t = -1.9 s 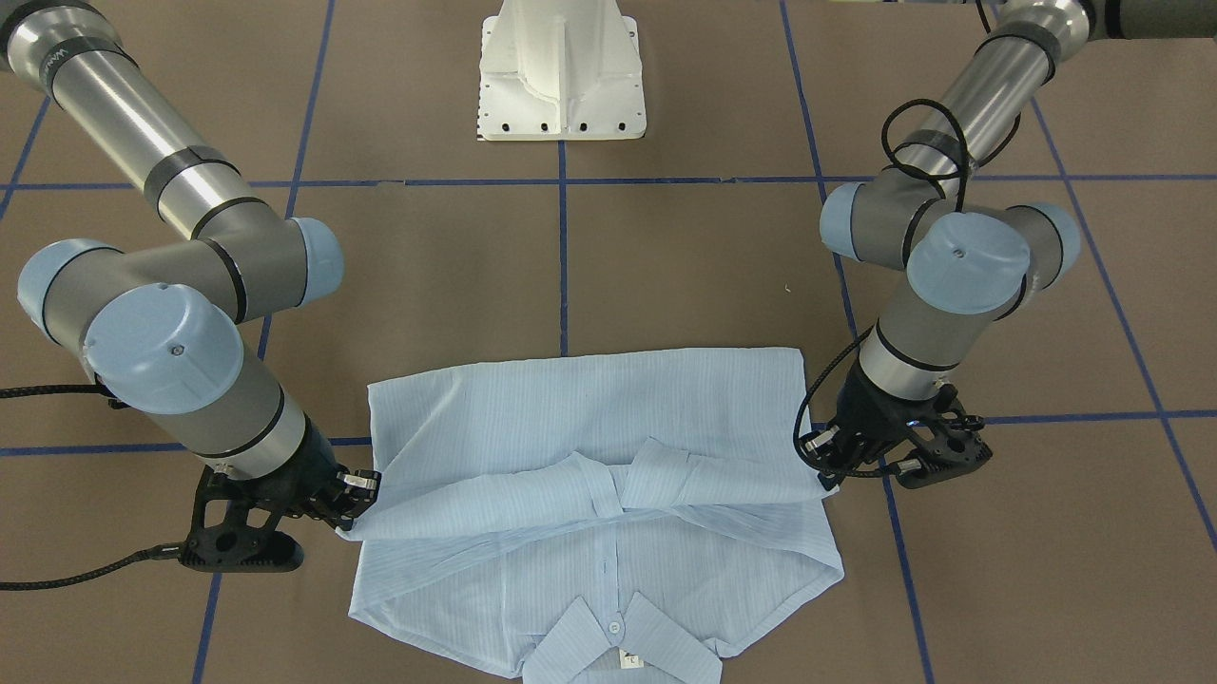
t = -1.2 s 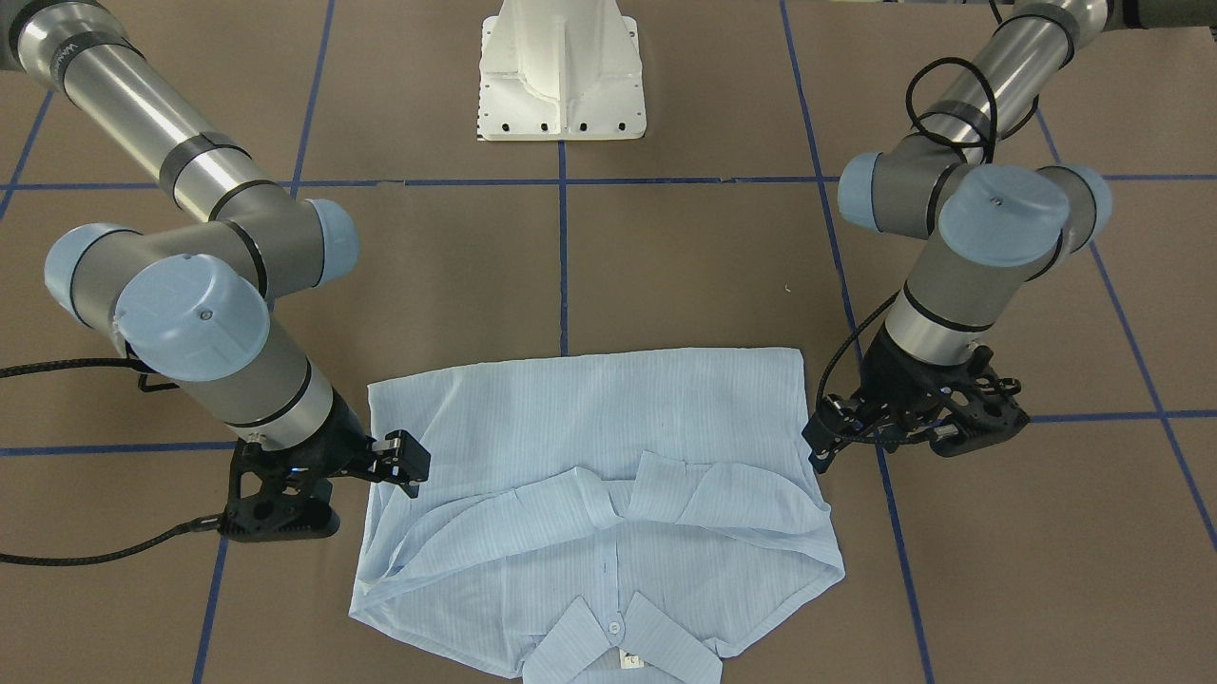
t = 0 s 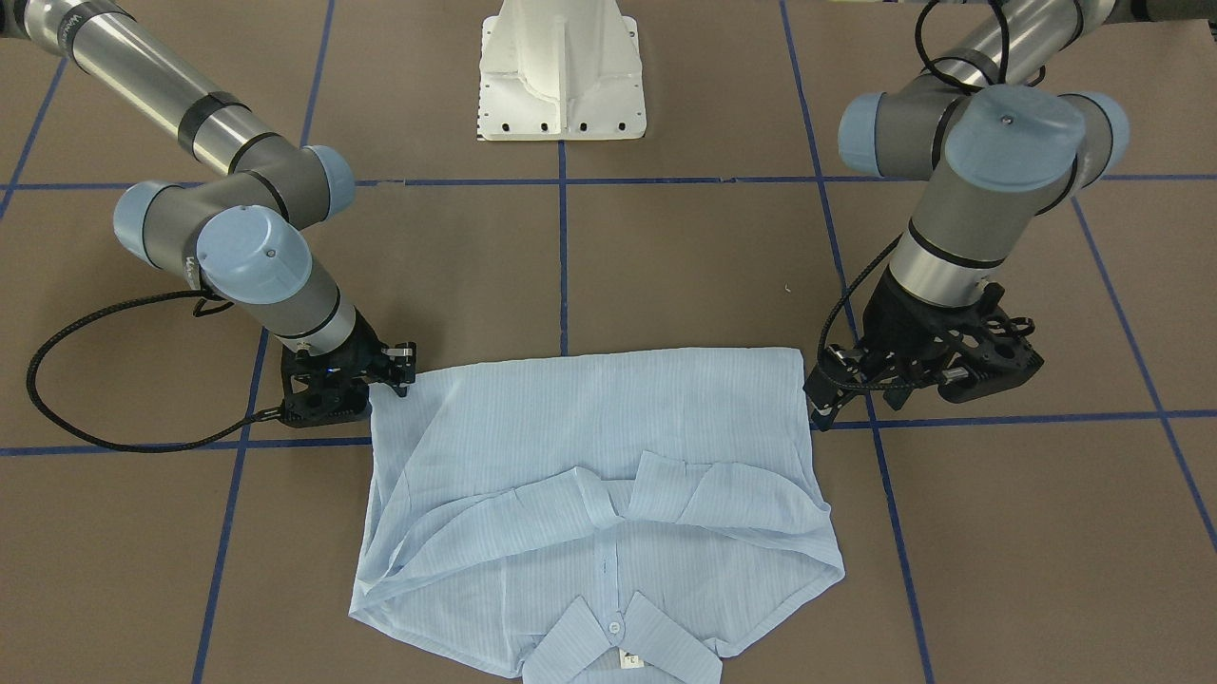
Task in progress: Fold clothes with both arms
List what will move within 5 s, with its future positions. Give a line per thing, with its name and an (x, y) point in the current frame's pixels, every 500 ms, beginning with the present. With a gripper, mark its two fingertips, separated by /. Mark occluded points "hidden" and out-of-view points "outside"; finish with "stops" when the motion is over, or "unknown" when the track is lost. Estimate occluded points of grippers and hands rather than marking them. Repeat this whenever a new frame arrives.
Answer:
light blue collared shirt: (595, 500) (595, 500) (524, 460) (461, 380) (428, 324) (423, 303) (420, 289) stops
robot's left gripper: (887, 407)/(820, 425) (888, 407)/(821, 426) (888, 405)/(821, 423) (889, 394)/(823, 413) (881, 379)/(815, 396) (802, 333)/(738, 343) (692, 273)/(635, 286) (667, 291)/(616, 305) (661, 291)/(616, 304) (651, 282)/(612, 292) (625, 274)/(623, 274)
robot's right gripper: (405, 390)/(365, 395) (394, 381)/(393, 381) (339, 315)/(339, 315) (302, 197)/(301, 197) (337, 81)/(336, 81) (380, 79)/(346, 97) (403, 121)/(342, 152) (400, 136)/(337, 166) (396, 143)/(333, 172) (392, 148)/(329, 176) (387, 153)/(322, 181)

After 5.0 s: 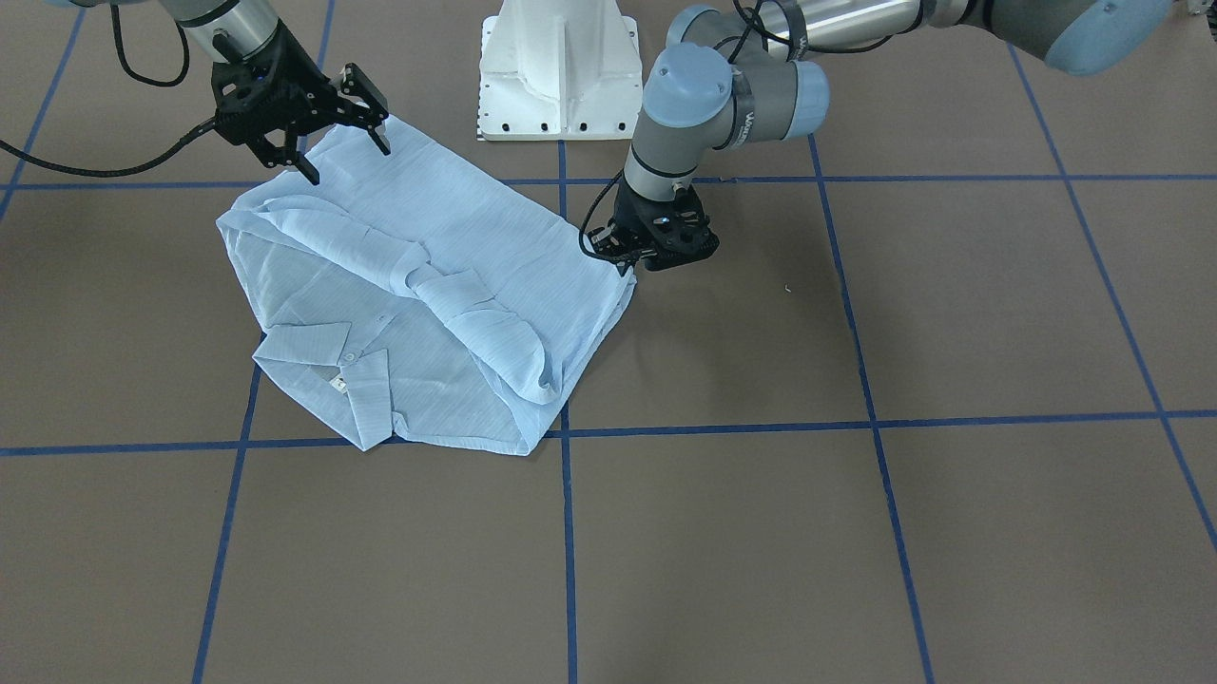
light blue collared shirt: (420, 289) (457, 331) (495, 373) (522, 404) stops
robot's left gripper: (624, 273)/(623, 274) (654, 323)/(654, 323) (674, 452)/(674, 452) (696, 554)/(695, 554) (698, 554)/(671, 563) (748, 508)/(681, 524) (798, 401)/(729, 409) (795, 377)/(727, 384) stops
robot's right gripper: (386, 153)/(322, 181) (373, 174)/(306, 199) (366, 196)/(298, 219) (374, 206)/(306, 229) (379, 216)/(312, 238) (420, 238)/(353, 260) (498, 242)/(433, 260) (516, 245)/(456, 263) (508, 246)/(451, 264) (481, 259)/(423, 277) (346, 268)/(278, 284)

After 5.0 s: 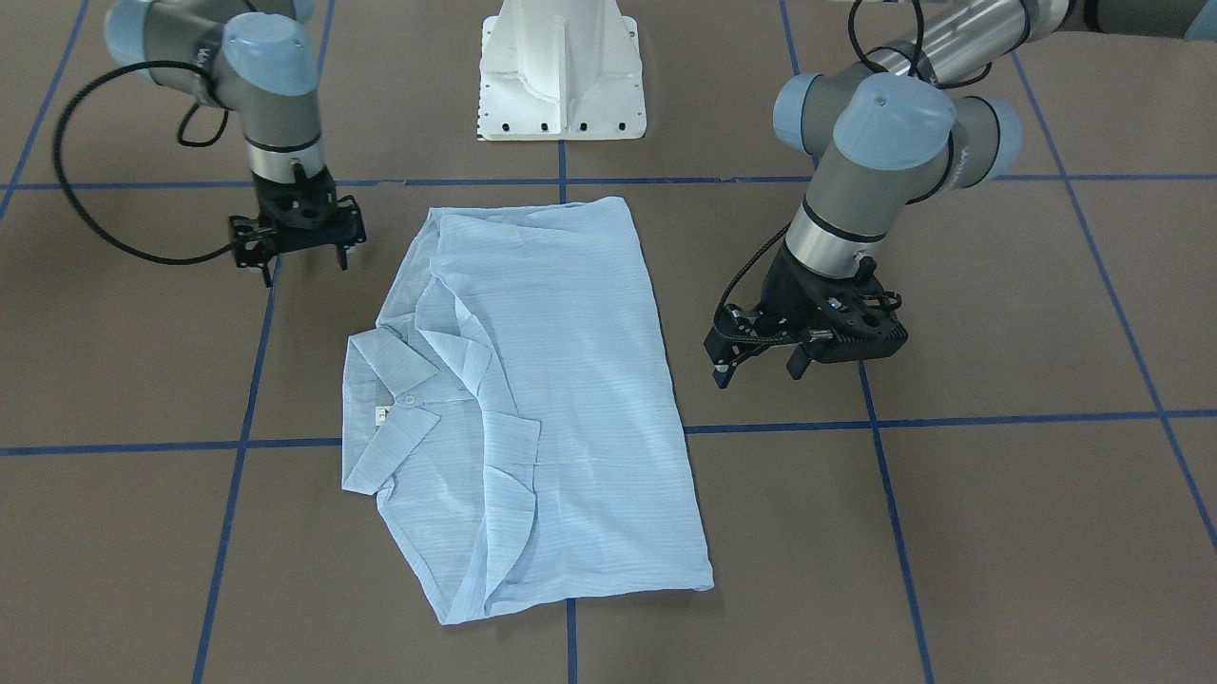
light blue collared shirt: (527, 412) (527, 412) (527, 412) (527, 412) (524, 412) (512, 411) (500, 411) stops
robot's left gripper: (789, 377)/(721, 384) (787, 376)/(719, 383) (791, 377)/(723, 383) (790, 376)/(722, 383) (785, 374)/(717, 380) (773, 368)/(707, 375) (763, 363)/(697, 370) (760, 362)/(693, 368) (748, 354)/(682, 359) (652, 258)/(593, 266) (607, 211)/(558, 226)
robot's right gripper: (343, 268)/(275, 284) (388, 284)/(319, 307) (490, 320)/(427, 348) (503, 331)/(444, 359) (488, 333)/(429, 360) (429, 361)/(366, 388) (320, 375)/(248, 403) (344, 380)/(271, 413) (416, 404)/(342, 437) (418, 340)/(347, 368) (422, 303)/(352, 325)

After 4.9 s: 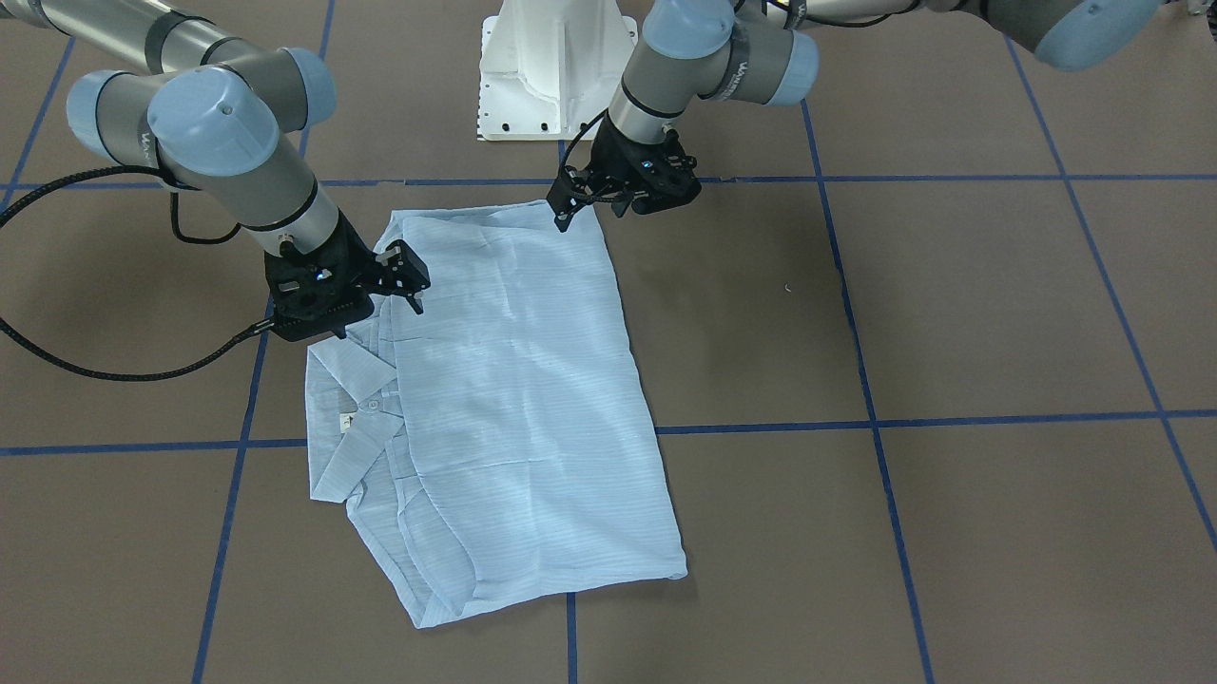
robot's left gripper: (611, 214)/(559, 227) (601, 202)/(553, 219) (595, 196)/(551, 213) (595, 208)/(557, 223) (593, 214)/(561, 227) (573, 215)/(565, 218) stops
robot's right gripper: (419, 308)/(349, 330) (427, 294)/(358, 315) (431, 292)/(361, 312) (429, 291)/(360, 312) (428, 292)/(359, 312) (426, 291)/(357, 311) (438, 281)/(370, 297) (466, 278)/(403, 273) (453, 276)/(394, 261) (446, 266)/(388, 250) (444, 260)/(387, 244)

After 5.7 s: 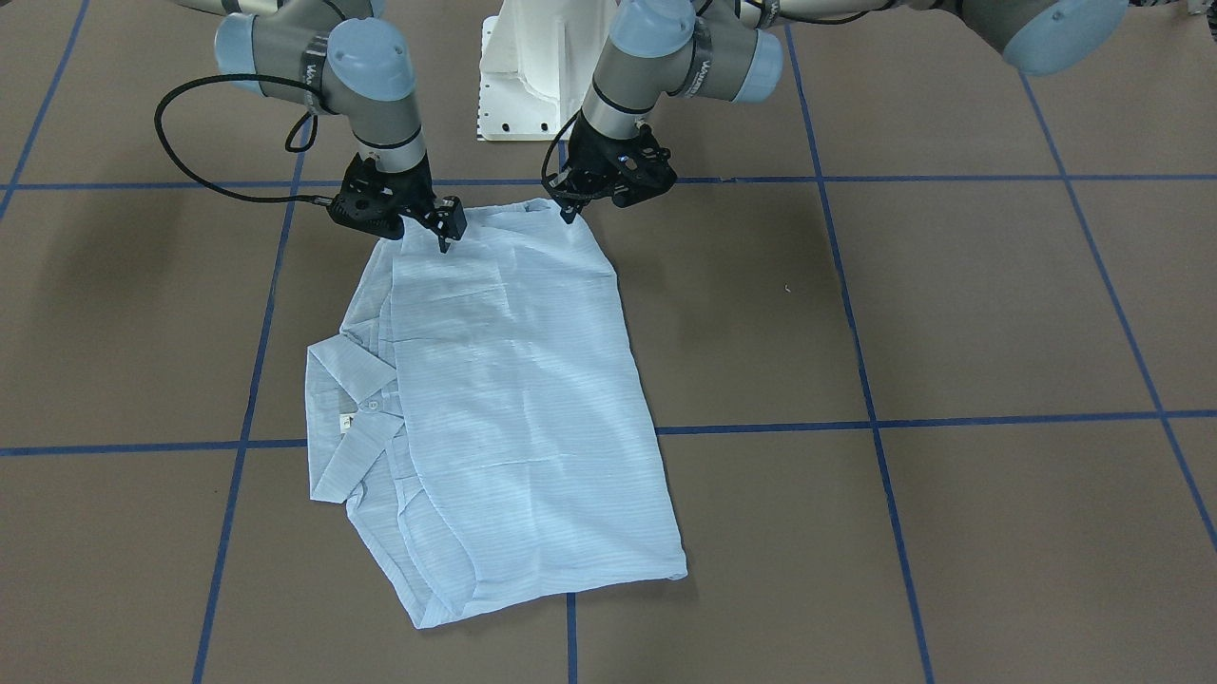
light blue collared shirt: (494, 410) (494, 410) (494, 410) (494, 410) (494, 410) (494, 410) (500, 392) (511, 361) (529, 304) (543, 274) (547, 299)
robot's left gripper: (567, 220)/(567, 220) (567, 220)/(566, 220) (565, 219)/(564, 219) (563, 218)/(563, 218) (563, 218)/(562, 218) (563, 218)/(563, 218) (558, 203)/(558, 204) (567, 133)/(567, 133) (578, 51)/(578, 51) (612, 92)/(612, 92) (650, 191)/(650, 191)
robot's right gripper: (443, 248)/(386, 231) (454, 235)/(397, 219) (452, 235)/(394, 219) (450, 237)/(393, 221) (435, 238)/(406, 230) (425, 234)/(424, 234) (432, 227)/(431, 227) (448, 178)/(447, 178) (470, 96)/(470, 96) (491, 147)/(490, 147) (513, 217)/(512, 217)

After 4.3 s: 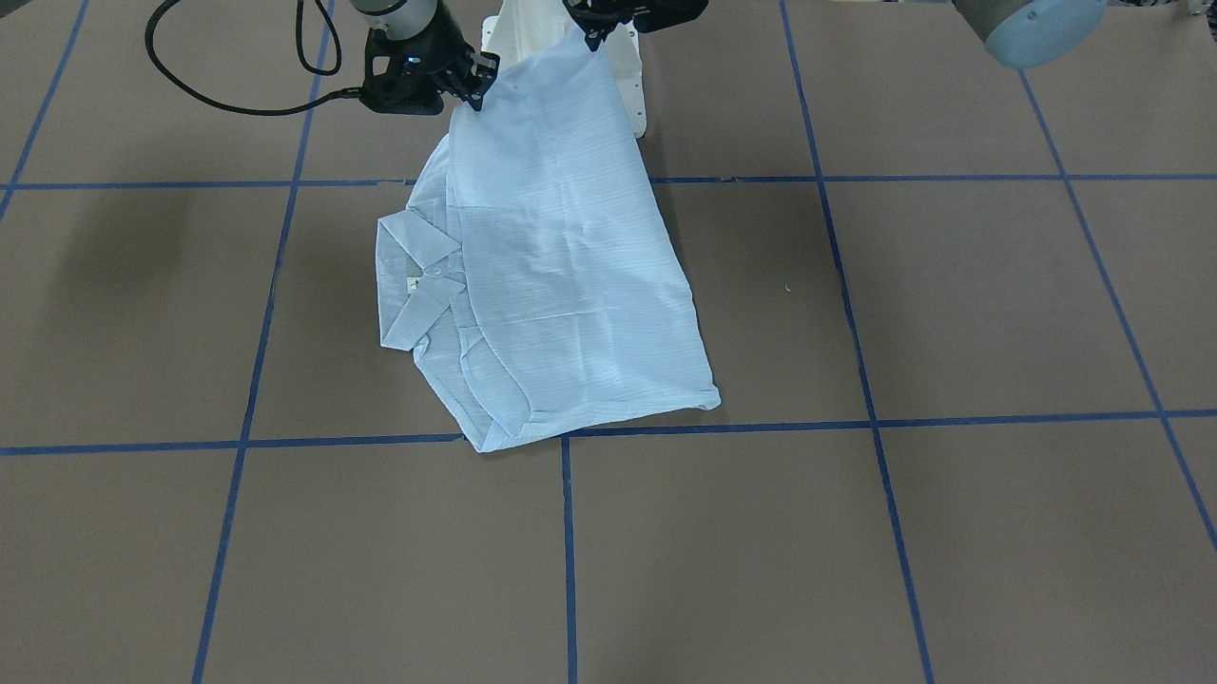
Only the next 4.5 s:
light blue collared shirt: (542, 266) (545, 291) (549, 315) (556, 328) (564, 338) (571, 349) stops
robot's left gripper: (599, 63)/(599, 63) (639, 157)/(638, 157) (665, 240)/(664, 240) (680, 295)/(680, 295) (682, 337)/(681, 337) (690, 367)/(690, 367) (690, 387)/(689, 388) (727, 382)/(682, 412) (754, 379)/(700, 415) (812, 351)/(751, 381)
robot's right gripper: (482, 120)/(481, 120) (506, 193)/(505, 193) (521, 272)/(520, 272) (522, 337)/(522, 337) (534, 375)/(533, 375) (530, 382)/(529, 382) (528, 386)/(527, 386) (538, 393)/(517, 392) (570, 384)/(503, 383) (622, 289)/(558, 302)

